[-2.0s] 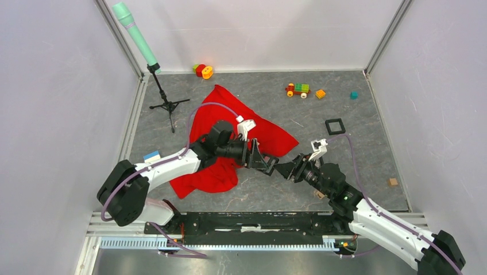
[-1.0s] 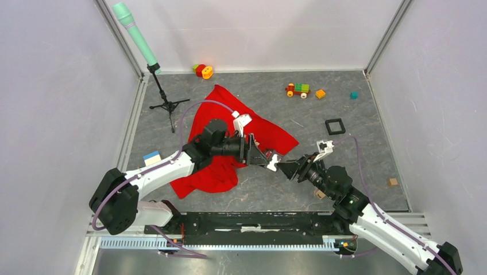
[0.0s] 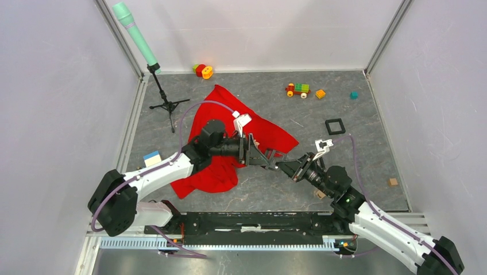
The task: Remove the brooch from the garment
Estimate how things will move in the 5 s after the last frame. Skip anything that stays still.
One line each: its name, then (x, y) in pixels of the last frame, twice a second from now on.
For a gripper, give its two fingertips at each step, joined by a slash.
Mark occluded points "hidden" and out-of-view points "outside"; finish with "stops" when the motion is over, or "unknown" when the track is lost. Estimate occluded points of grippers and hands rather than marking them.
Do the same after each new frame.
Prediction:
black hinged display box: (275, 160) (276, 160) (275, 164) (273, 167) (273, 168) (274, 168) (274, 173) (274, 175) (274, 176) (277, 176) (279, 177)
robot's left gripper: (264, 160)/(270, 162) (255, 157)/(266, 160) (255, 162)/(266, 164) (257, 163)/(264, 165) (261, 164)/(262, 164) (262, 166)/(263, 166) (263, 172)/(264, 171) (265, 175)/(266, 174) (266, 175)/(266, 174) (266, 174)/(267, 173) (260, 172)/(265, 170)
robot's right gripper: (276, 163)/(277, 163) (280, 161)/(281, 161) (284, 167)/(286, 167) (284, 167)/(285, 167) (283, 168)/(284, 167) (283, 168)/(284, 168) (283, 172)/(285, 172) (281, 172)/(283, 172) (277, 171)/(278, 170) (278, 172)/(279, 171) (282, 173)/(286, 172)

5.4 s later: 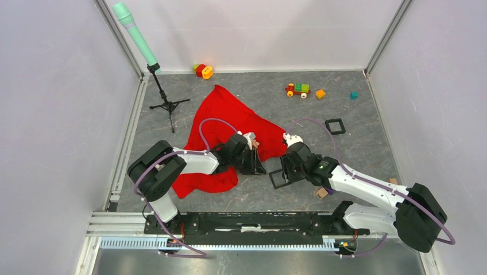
robot's left gripper: (262, 173)/(266, 173) (266, 173)/(268, 173) (266, 173)/(268, 172) (251, 152)/(256, 153) (248, 140)/(256, 141) (251, 143)/(256, 143) (254, 141)/(254, 141) (252, 137)/(252, 137) (251, 151)/(251, 151) (255, 152)/(255, 152) (254, 154)/(254, 154)
robot's right gripper: (283, 175)/(290, 173) (286, 173)/(290, 172) (291, 172)/(292, 171) (290, 173)/(295, 172) (290, 173)/(296, 172) (291, 173)/(296, 171) (286, 167)/(301, 163) (270, 147)/(283, 141) (259, 144)/(269, 147) (254, 150)/(259, 155) (254, 153)/(255, 155)

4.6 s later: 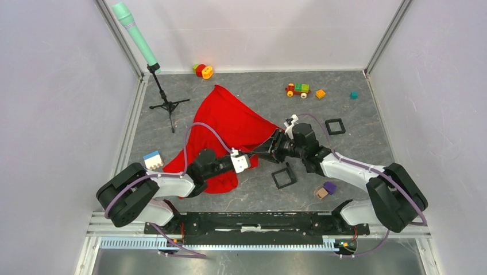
robot's left gripper: (255, 152)/(255, 152) (253, 152)/(254, 157) (245, 136)/(259, 152) (249, 166)/(262, 177) (256, 168)/(269, 182) (257, 171)/(265, 181) (258, 172)/(263, 177) (257, 159)/(266, 167) (258, 167)/(268, 181) (257, 171)/(265, 183) (260, 172)/(265, 180)
robot's right gripper: (254, 151)/(257, 155) (254, 153)/(255, 154) (259, 157)/(260, 158) (275, 153)/(285, 153) (289, 144)/(304, 144) (291, 144)/(308, 144) (292, 144)/(309, 144) (284, 150)/(300, 148) (286, 149)/(301, 146) stops

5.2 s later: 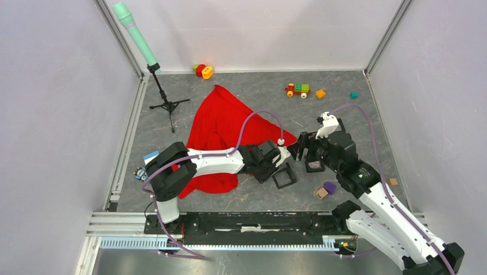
small shiny leaf brooch: hidden hidden hidden (257, 121) (257, 124) (258, 128) (260, 128) (266, 128) hidden (272, 114) (269, 116)
robot's left gripper: (262, 172)/(266, 179) (258, 170)/(263, 175) (257, 131)/(260, 131) (258, 119)/(256, 116) (259, 124)/(257, 121) (259, 128)/(258, 125) (260, 130)/(257, 124) (252, 135)/(252, 133) (238, 134)/(252, 151) (239, 122)/(253, 143) (248, 114)/(259, 136)
robot's right gripper: (288, 147)/(303, 144) (286, 159)/(300, 155) (272, 154)/(283, 148) (262, 143)/(273, 126) (256, 135)/(266, 116) (253, 133)/(259, 119) (254, 131)/(259, 122) (265, 130)/(272, 125) (268, 120)/(275, 114) (268, 115)/(273, 104) (263, 118)/(268, 107)

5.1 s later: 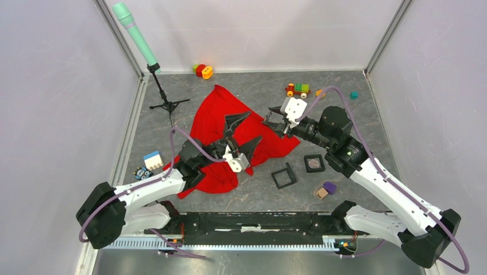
small shiny leaf brooch: (268, 116) (266, 121) (265, 125) (266, 126) (267, 127) hidden hidden hidden hidden (259, 140) (261, 144)
robot's left gripper: (252, 113)/(262, 135) (265, 115)/(272, 138) (267, 116)/(273, 136) (270, 118)/(275, 134) (272, 119)/(276, 135) (273, 122)/(275, 131) (273, 122)/(275, 131) (267, 125)/(268, 129) (261, 137)/(261, 137) (260, 136)/(260, 136) (262, 157)/(262, 157)
robot's right gripper: (262, 120)/(267, 109) (259, 125)/(264, 115) (260, 129)/(266, 122) (262, 131)/(268, 124) (263, 132)/(270, 126) (264, 131)/(270, 125) (265, 130)/(271, 125) (260, 132)/(270, 125) (268, 131)/(281, 120) (279, 148)/(292, 138) (286, 174)/(296, 168)

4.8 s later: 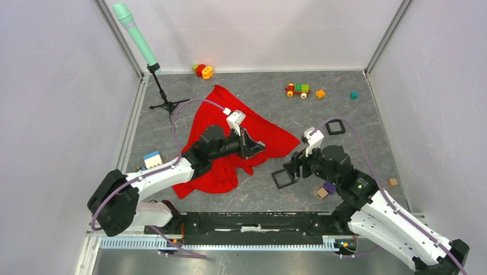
small shiny leaf brooch: (261, 144) hidden hidden hidden hidden hidden hidden (275, 173) (275, 173) (275, 172) hidden
robot's left gripper: (264, 147)/(264, 147) (265, 165)/(265, 165) (273, 172)/(273, 172) (276, 171)/(277, 170) (278, 169)/(279, 169) (277, 169)/(278, 169) (278, 171)/(281, 169) (275, 170)/(282, 169) (267, 167)/(274, 167) (263, 174)/(263, 174) (265, 177)/(265, 177)
robot's right gripper: (283, 164)/(295, 156) (287, 175)/(296, 169) (289, 172)/(293, 169) (287, 175)/(293, 171) (287, 174)/(289, 173) (285, 171)/(287, 171) (285, 172)/(286, 172) (285, 171)/(287, 171) (284, 170)/(287, 170) (285, 163)/(288, 162) (286, 165)/(287, 165)

